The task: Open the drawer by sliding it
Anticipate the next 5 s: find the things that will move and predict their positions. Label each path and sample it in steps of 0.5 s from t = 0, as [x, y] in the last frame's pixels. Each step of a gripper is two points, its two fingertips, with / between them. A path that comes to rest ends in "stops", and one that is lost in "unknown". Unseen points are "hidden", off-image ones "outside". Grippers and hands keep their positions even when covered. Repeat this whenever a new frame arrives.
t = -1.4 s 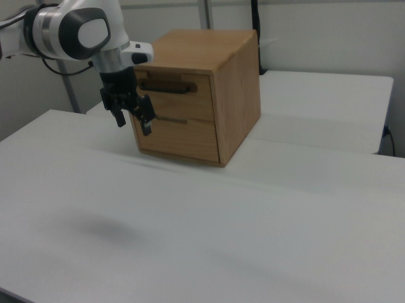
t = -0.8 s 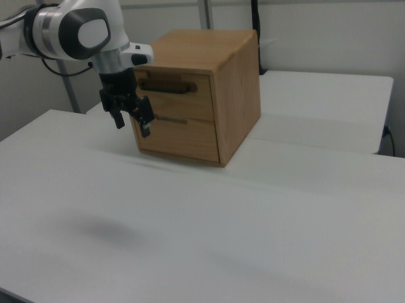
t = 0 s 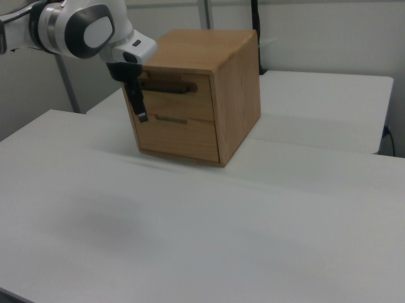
wooden drawer with black handle: [170, 94] [170, 94] [170, 94] [170, 94] [170, 94] [168, 96] [163, 102] [158, 110] [152, 117] [149, 121] [148, 122]
gripper: [144, 121]/[139, 102] [145, 105]/[154, 82] [154, 92]/[161, 72] [162, 95]/[166, 79] [165, 95]/[166, 90] [164, 95]/[166, 91] [153, 106]/[154, 102] [145, 117]/[146, 113] [134, 128]/[135, 123] [128, 134]/[130, 127] [110, 145]/[115, 118]

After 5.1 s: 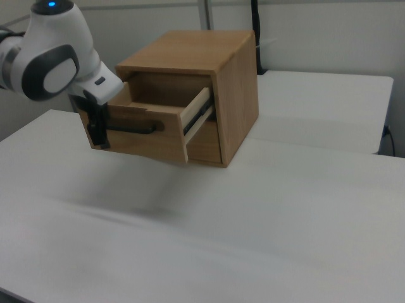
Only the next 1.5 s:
gripper: [106, 146]/[107, 119] [100, 141]/[78, 131] [128, 133]/[103, 127] [136, 133]/[111, 126]

